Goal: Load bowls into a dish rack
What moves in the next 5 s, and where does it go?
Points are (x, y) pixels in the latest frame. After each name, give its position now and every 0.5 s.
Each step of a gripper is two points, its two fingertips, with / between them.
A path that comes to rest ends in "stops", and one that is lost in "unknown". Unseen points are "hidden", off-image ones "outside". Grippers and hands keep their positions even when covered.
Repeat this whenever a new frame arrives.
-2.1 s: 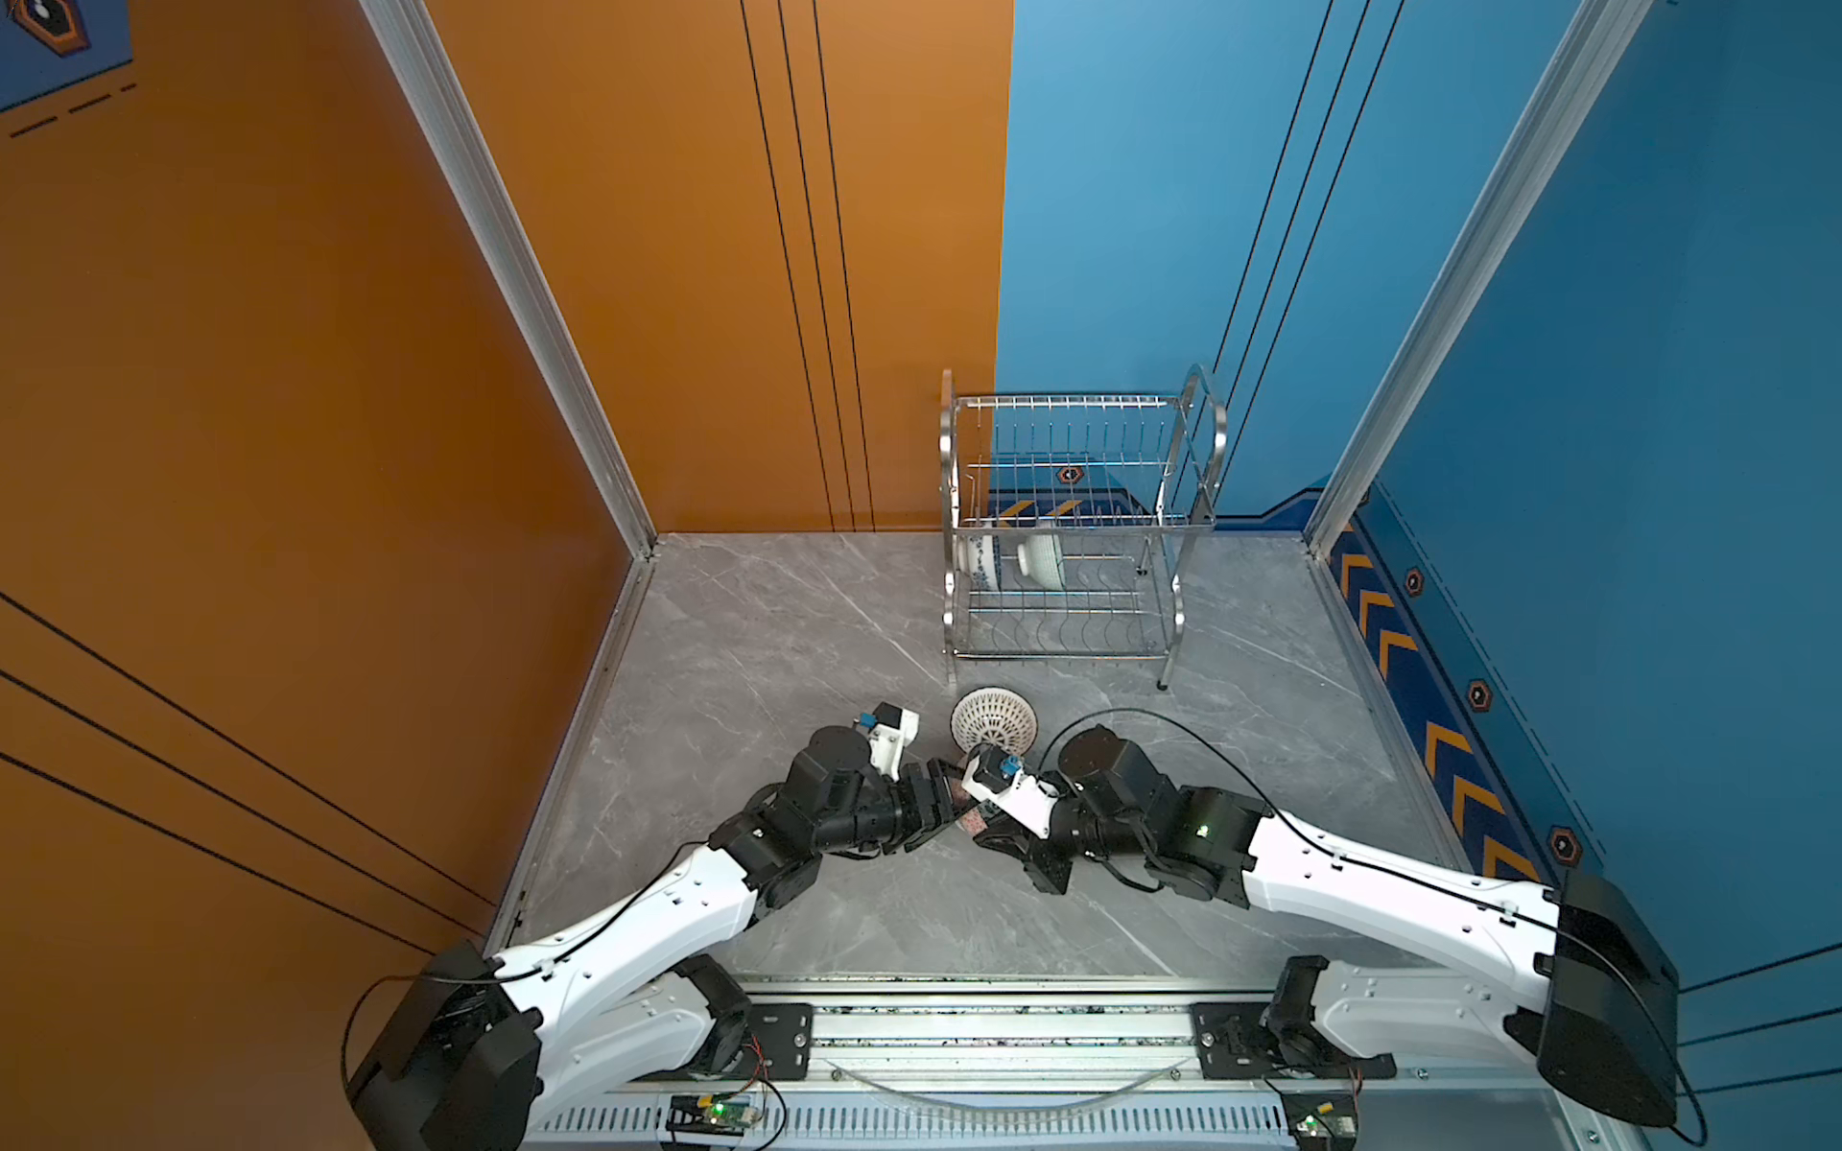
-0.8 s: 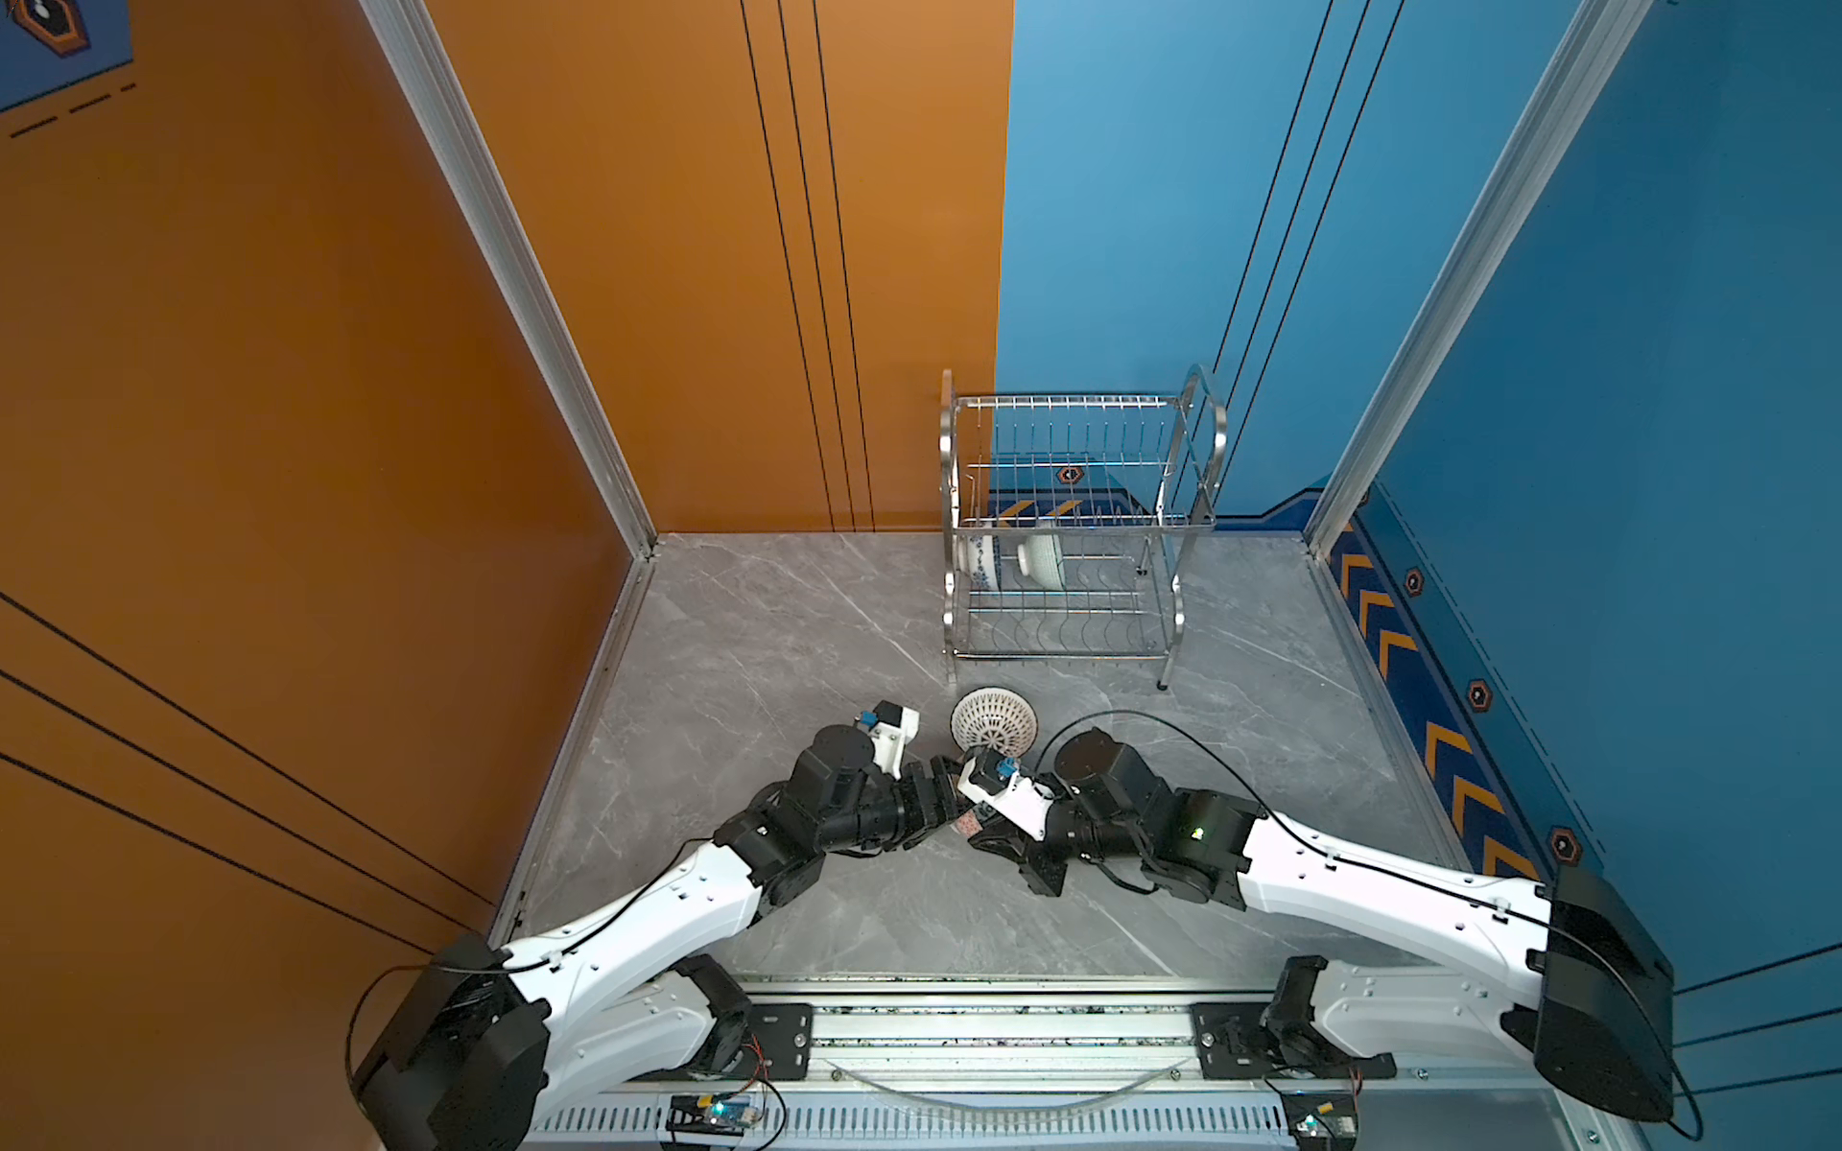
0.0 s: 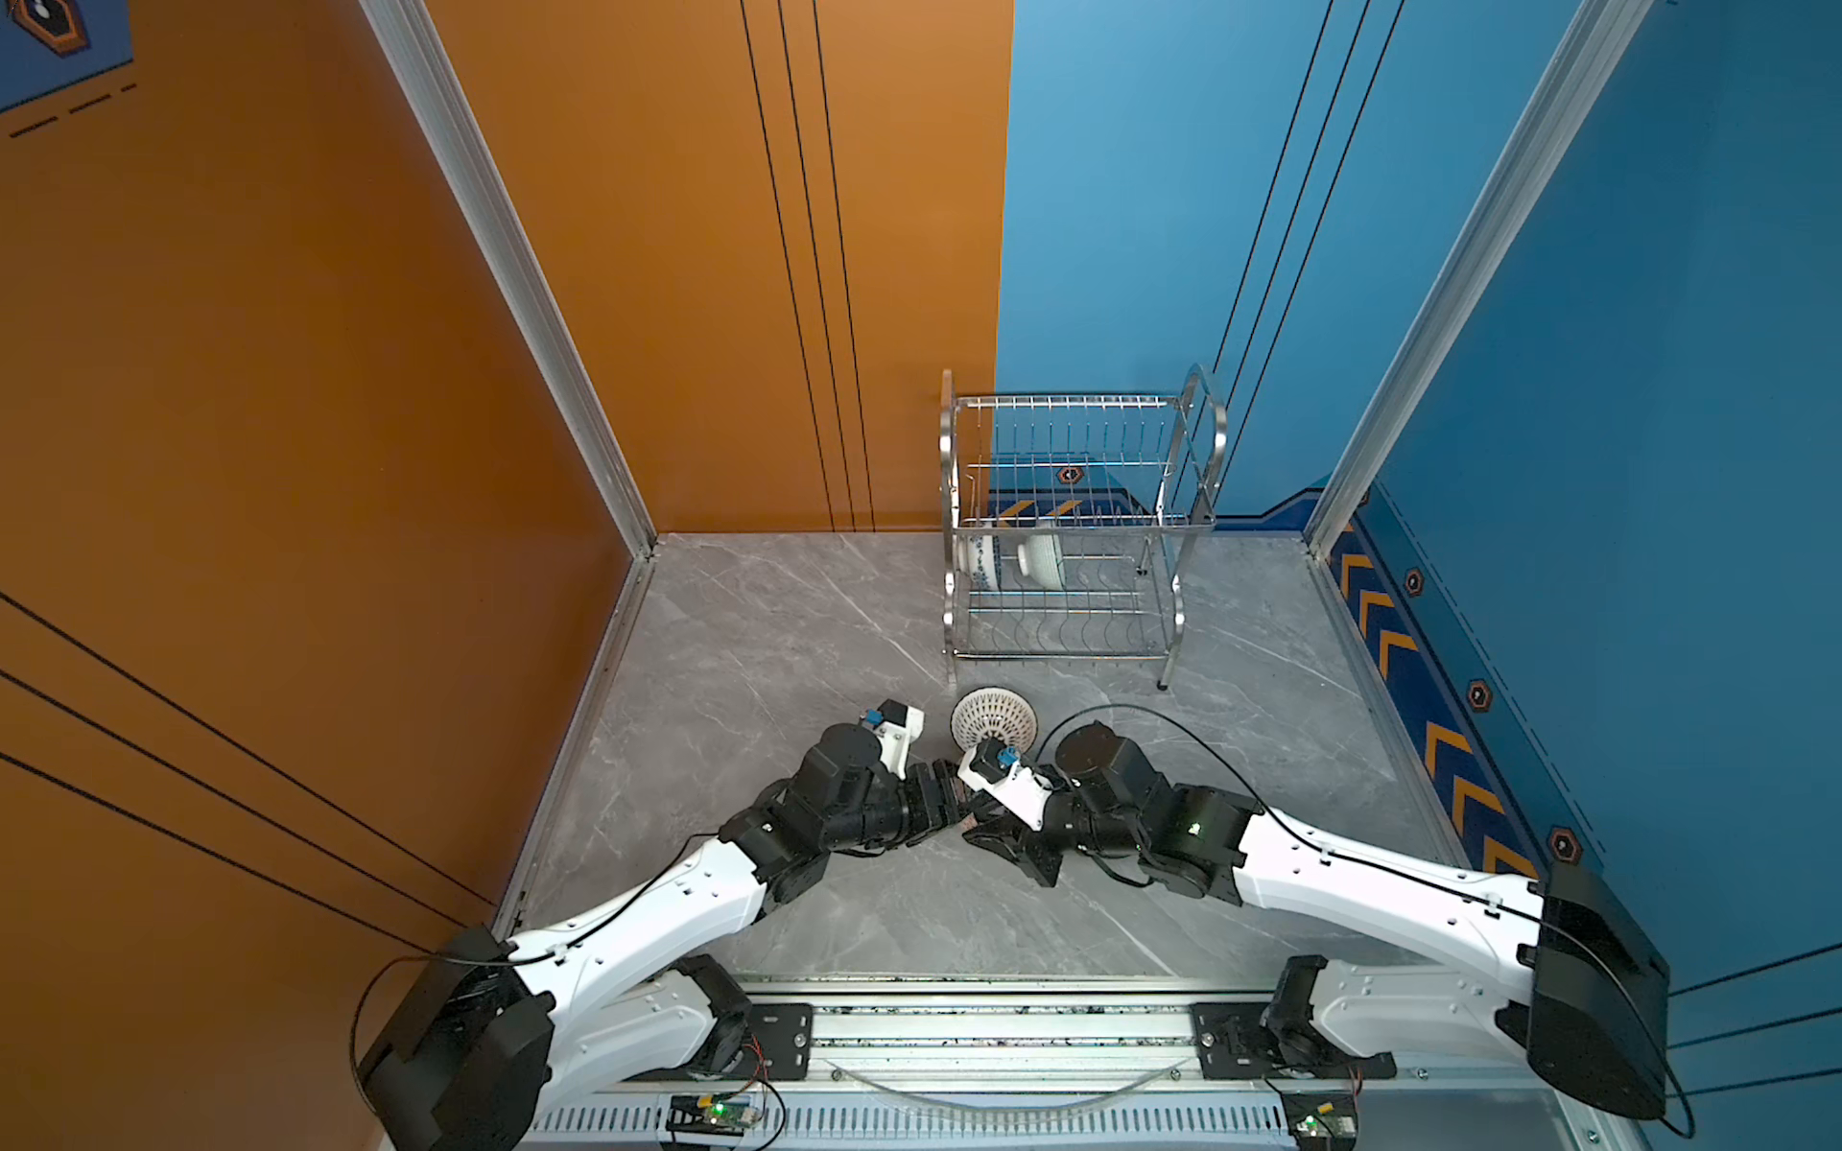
pink bowl with patterned interior: (984, 791) (987, 794) (993, 791) (1019, 765) (1053, 716) (1075, 691) (1097, 665) (1116, 646) (1122, 632) (1128, 619) (1134, 607)
robot's left gripper: (965, 804)/(995, 788) (961, 800)/(992, 784) (963, 799)/(996, 785) (986, 769)/(1020, 759) (1021, 716)/(1060, 714) (1041, 674)/(1085, 680) (1070, 663)/(1117, 676) (1087, 649)/(1135, 666) (1088, 637)/(1136, 655) (1095, 616)/(1144, 631) (1104, 609)/(1150, 623)
robot's right gripper: (967, 835)/(974, 817) (976, 849)/(988, 820) (1004, 839)/(1031, 785) (1093, 775)/(1153, 753) (1158, 762)/(1217, 778) (1155, 769)/(1210, 784) (1157, 769)/(1210, 785) (1161, 771)/(1208, 788) stops

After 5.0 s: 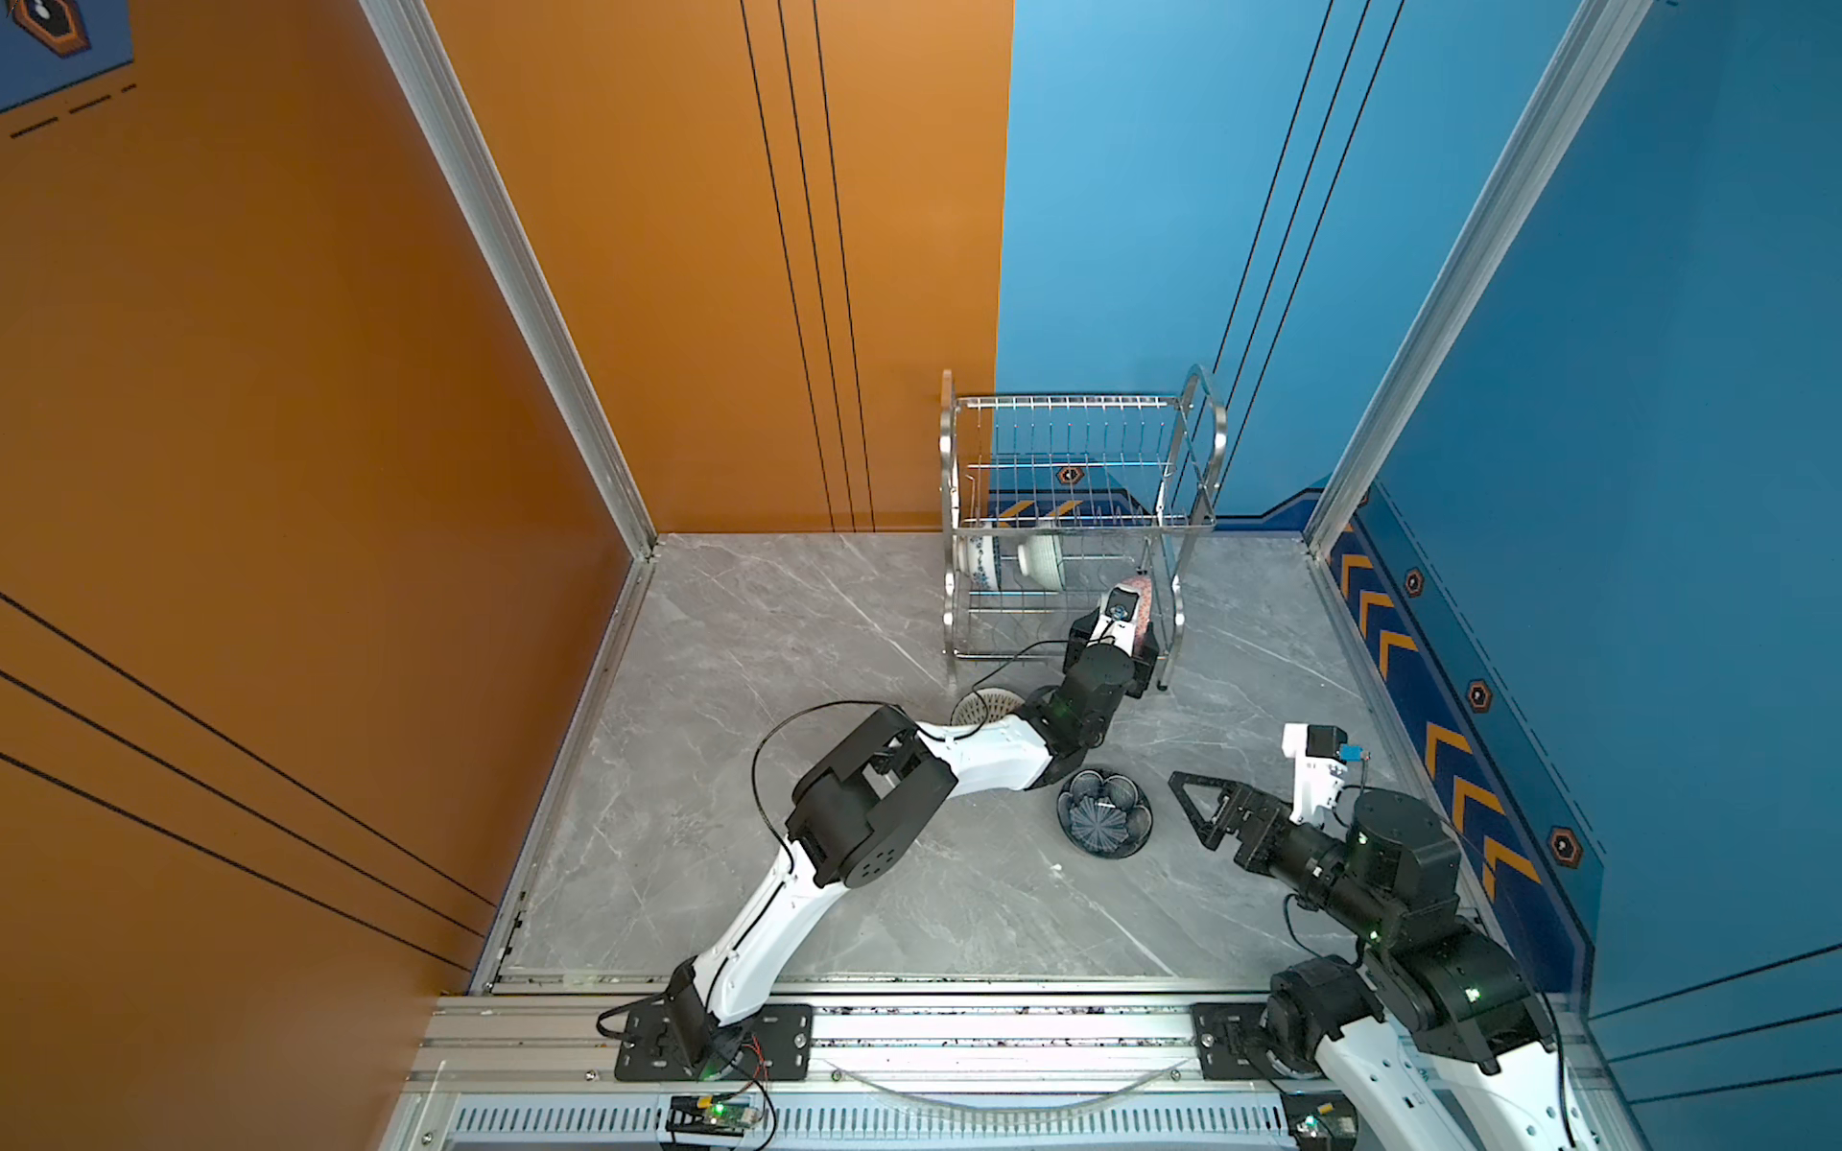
pink bowl with patterned interior: (1134, 607) (1117, 587) (1116, 580) (1115, 571) stops
robot's left gripper: (1104, 609)/(1150, 623) (1090, 584)/(1137, 594) (1093, 576)/(1137, 585) (1086, 560)/(1128, 567) stops
robot's right gripper: (1173, 778)/(1218, 795) (1172, 774)/(1219, 790) (1171, 757)/(1217, 777) (1192, 728)/(1234, 756) (1201, 705)/(1236, 735) (1202, 705)/(1236, 735) (1201, 706)/(1233, 735) (1201, 706)/(1233, 735) (1205, 705)/(1238, 734) (1192, 677)/(1233, 695) (1174, 638)/(1211, 644)

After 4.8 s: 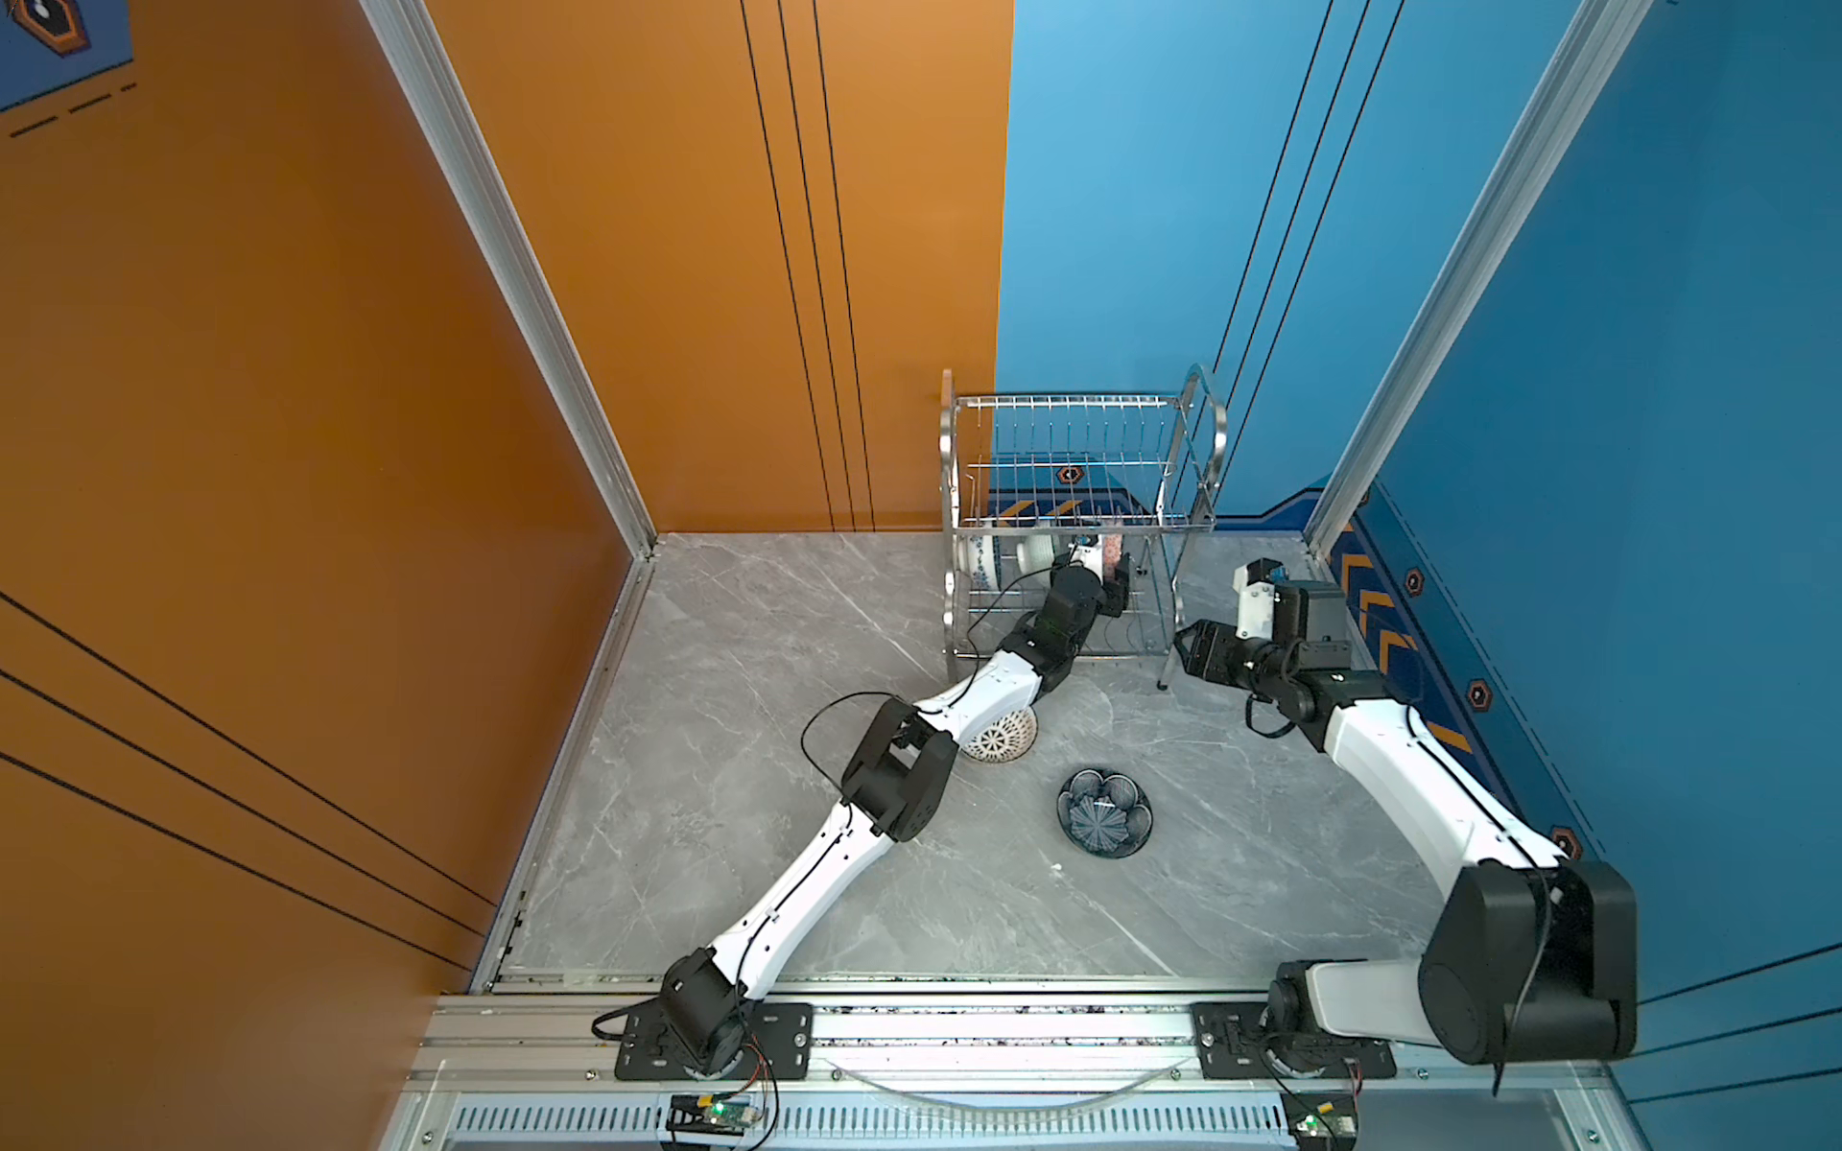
pink bowl with patterned interior: (1105, 561) (1108, 561) (1106, 561) (1098, 570) (1095, 583) (1094, 593) (1097, 593) (1116, 595) (1140, 607) (1134, 601) (1117, 599)
robot's left gripper: (1087, 547)/(1127, 553) (1089, 546)/(1129, 553) (1087, 549)/(1127, 557) (1074, 557)/(1114, 566) (1071, 577)/(1112, 587) (1075, 583)/(1117, 592) (1079, 584)/(1120, 593) (1093, 582)/(1134, 597) (1115, 591)/(1157, 606) (1105, 585)/(1147, 600) (1086, 577)/(1129, 590)
robot's right gripper: (1178, 638)/(1219, 647) (1167, 619)/(1190, 621) (1169, 611)/(1177, 611) (1156, 627)/(1164, 628) (1148, 655)/(1157, 656) stops

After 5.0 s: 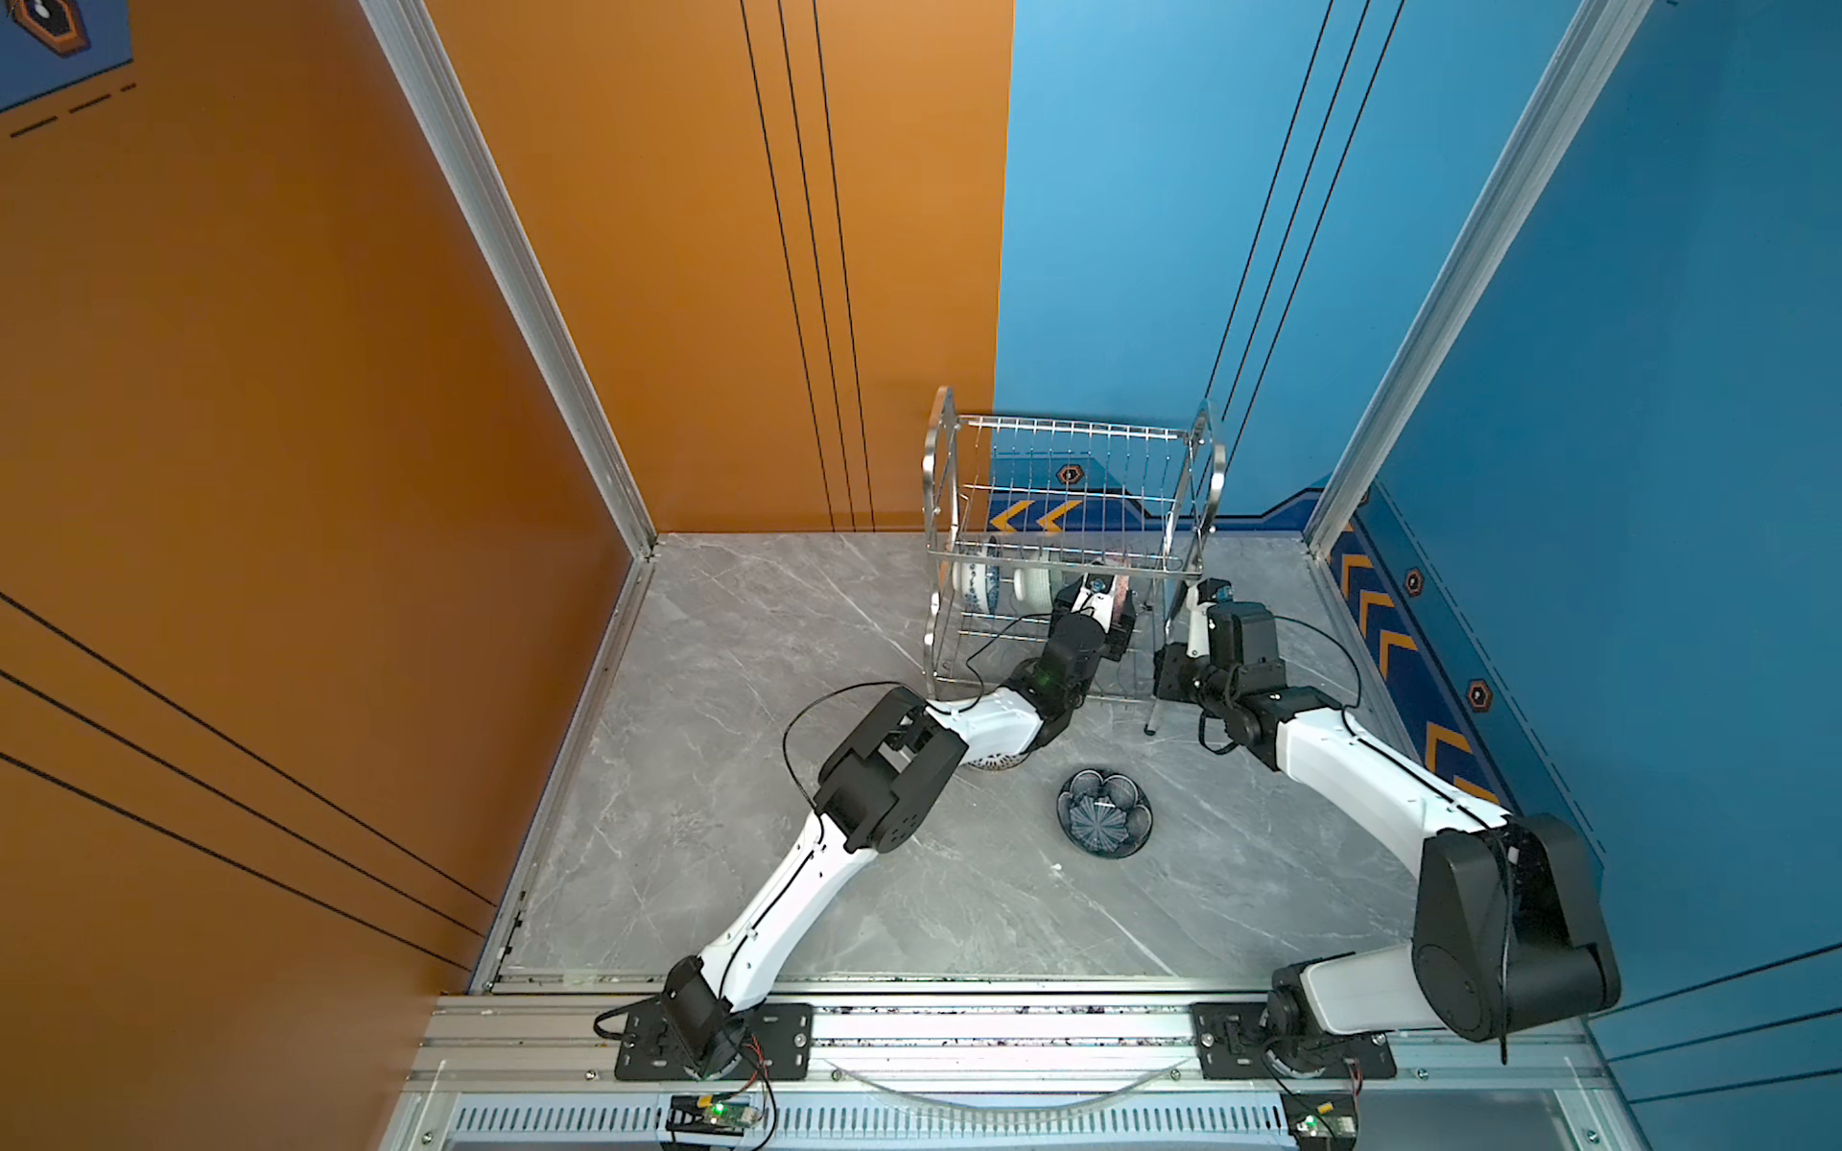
pink bowl with patterned interior: (1117, 599) (1120, 593) (1123, 593) (1128, 587) (1123, 584) (1123, 584) (1120, 587) (1115, 589) (1112, 590) (1100, 575) (1090, 566)
robot's left gripper: (1086, 577)/(1129, 590) (1091, 579)/(1134, 591) (1094, 583)/(1137, 595) (1099, 579)/(1141, 591) (1101, 580)/(1143, 588) (1099, 581)/(1149, 591) (1097, 596)/(1151, 614) (1095, 587)/(1151, 605) (1074, 601)/(1134, 621) (1048, 656)/(1111, 686) (982, 687)/(1052, 718)
robot's right gripper: (1158, 657)/(1166, 658) (1158, 657)/(1166, 658) (1158, 657)/(1166, 658) (1158, 657)/(1166, 658) (1157, 656)/(1166, 658) (1156, 656)/(1164, 658) (1156, 656)/(1164, 658) (1155, 657)/(1163, 658) (1156, 657)/(1164, 658) (1153, 638)/(1161, 639) (1130, 620)/(1150, 623)

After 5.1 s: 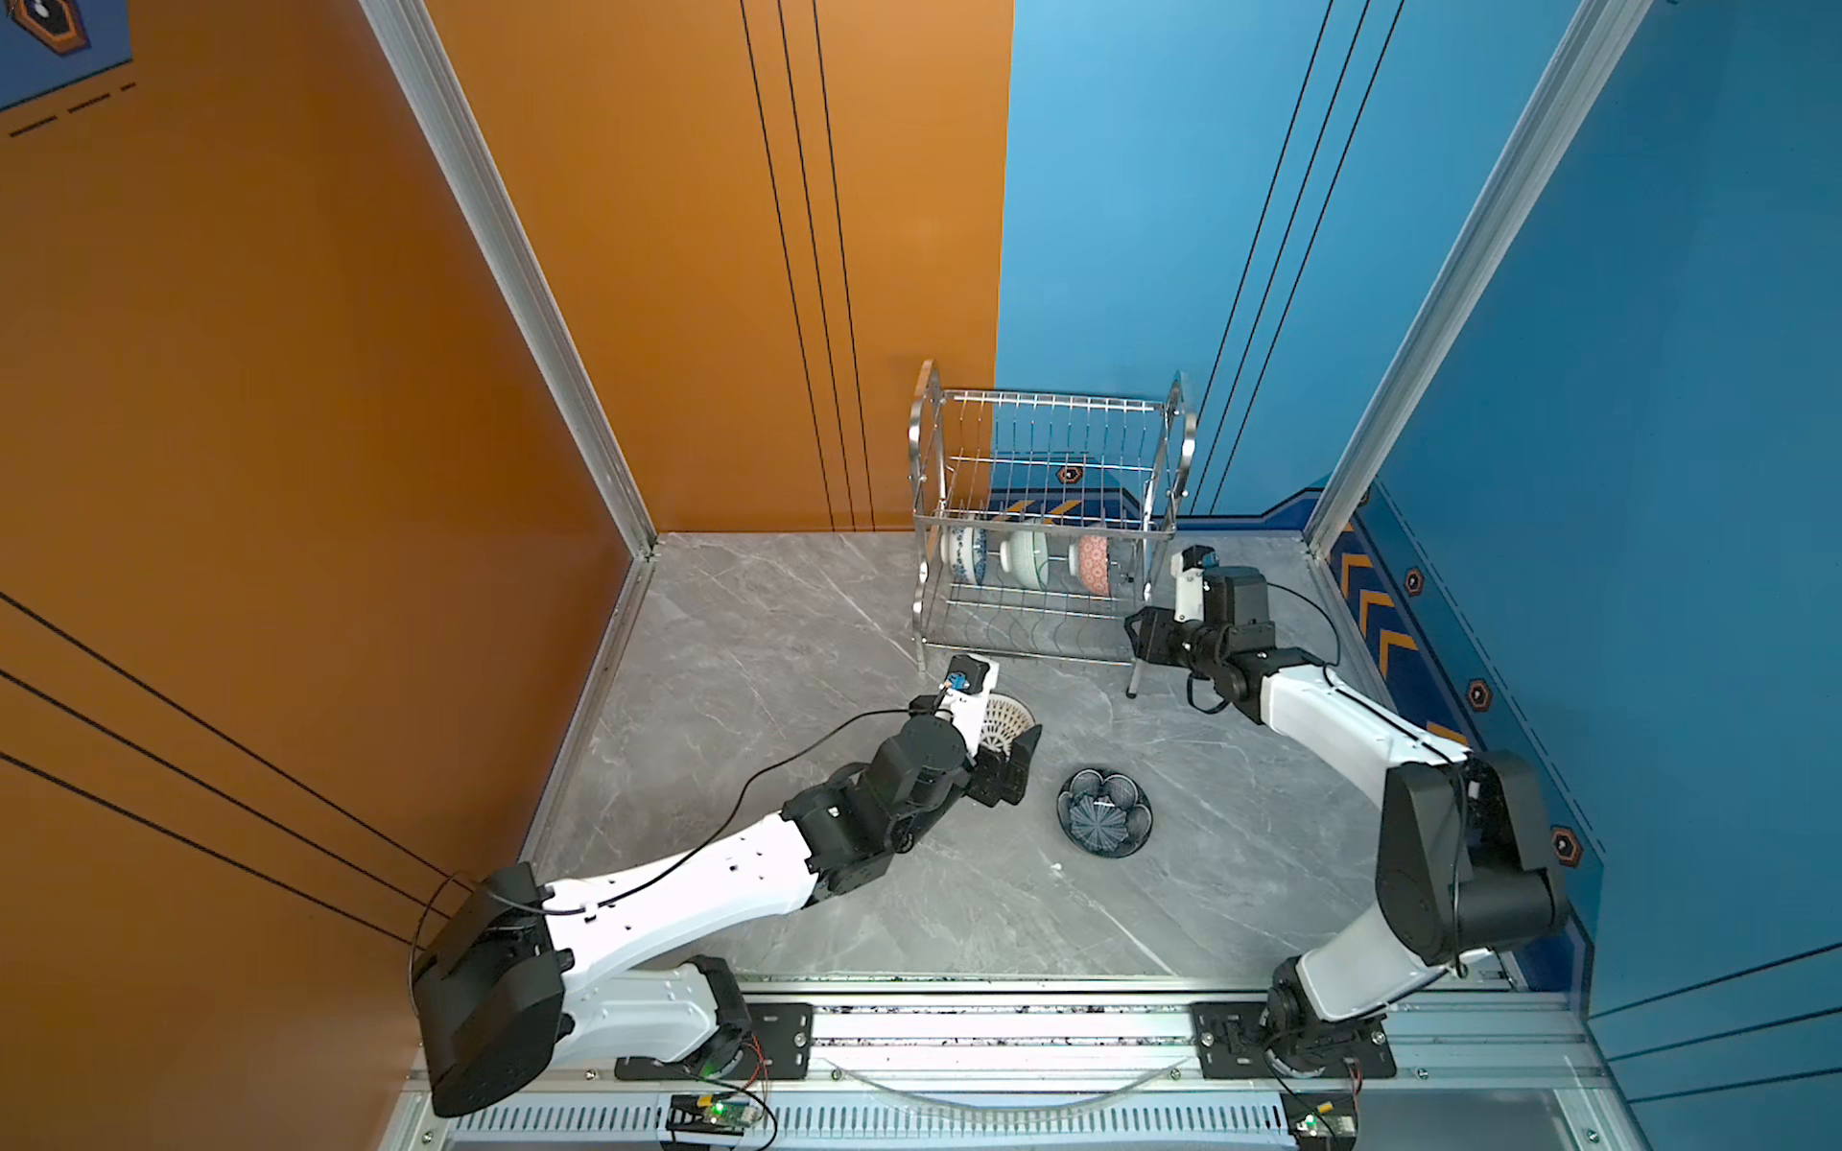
white lattice-patterned bowl: (993, 731) (993, 731) (993, 731) (996, 731) (1001, 734) (990, 740) (993, 747) (992, 751) (983, 755) (961, 772) (953, 779)
robot's left gripper: (968, 699)/(1038, 730) (879, 705)/(919, 698) (935, 732)/(965, 726) (952, 730)/(972, 726) (960, 731)/(970, 730) (951, 734)/(954, 734) (950, 740)/(952, 740) (954, 752)/(965, 753) (948, 746)/(953, 747) (925, 759)/(930, 761) (922, 765)/(927, 768)
robot's right gripper: (1129, 622)/(1161, 626) (1130, 649)/(1177, 648) (1081, 771)/(1148, 748) (1075, 802)/(1143, 768) (1066, 807)/(1127, 766) (1050, 805)/(1105, 756) (1041, 817)/(1090, 767) (1052, 805)/(1103, 756) (1042, 820)/(1085, 761) (1009, 858)/(1018, 792) (976, 838)/(973, 801)

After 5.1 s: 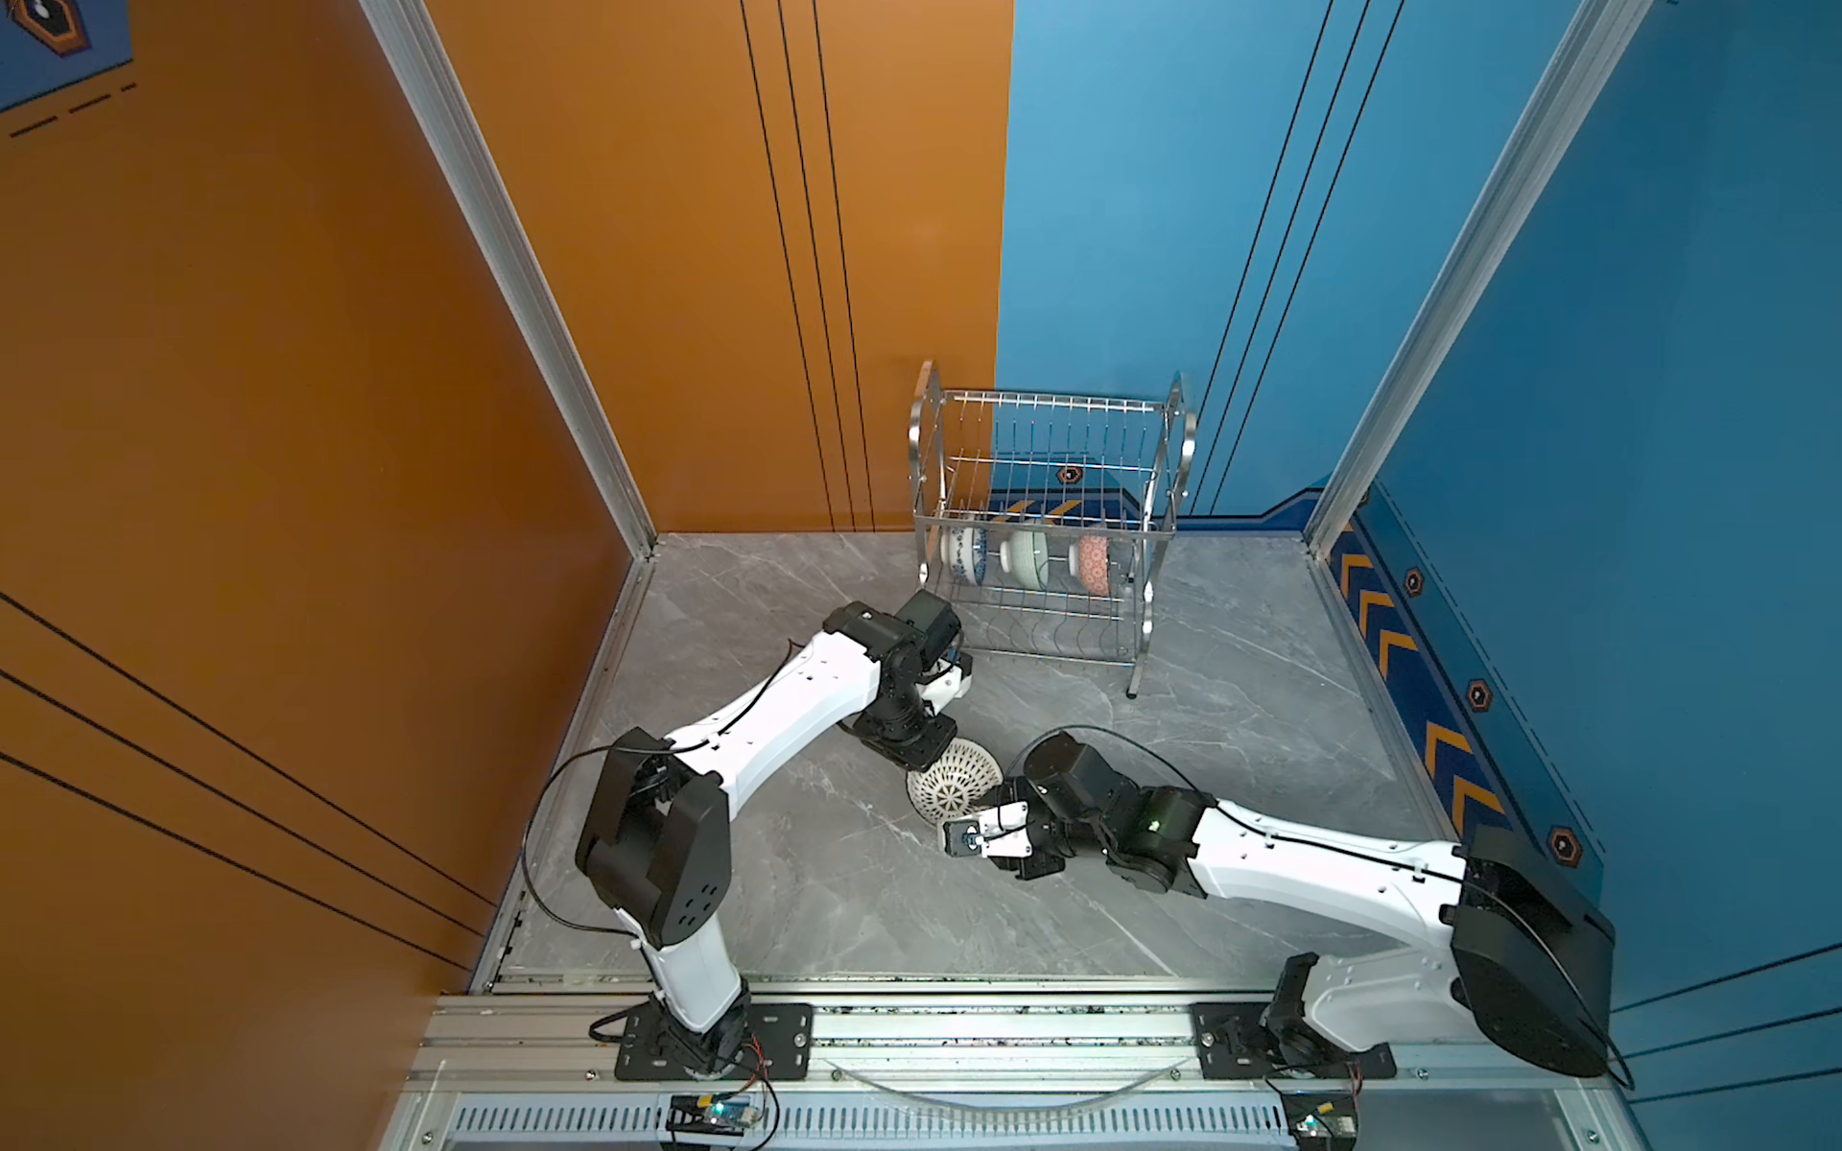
white lattice-patterned bowl: (953, 780) (950, 786) (955, 788) (960, 791) (961, 783) (958, 769) (951, 749) (949, 702) (951, 671) (946, 652) (942, 657)
robot's left gripper: (922, 766)/(926, 768) (921, 768)/(925, 771) (921, 767)/(926, 771) (915, 751)/(948, 772) (863, 694)/(932, 720) (798, 726)/(869, 739) (814, 703)/(879, 725) stops
robot's right gripper: (977, 840)/(974, 804) (972, 834)/(968, 814) (964, 837)/(962, 834) (977, 839)/(976, 836) (982, 829)/(981, 826) (966, 827)/(965, 824) (944, 801)/(945, 797) (944, 729)/(946, 726) (942, 686)/(944, 685) (945, 648)/(947, 648) (941, 636)/(942, 637)

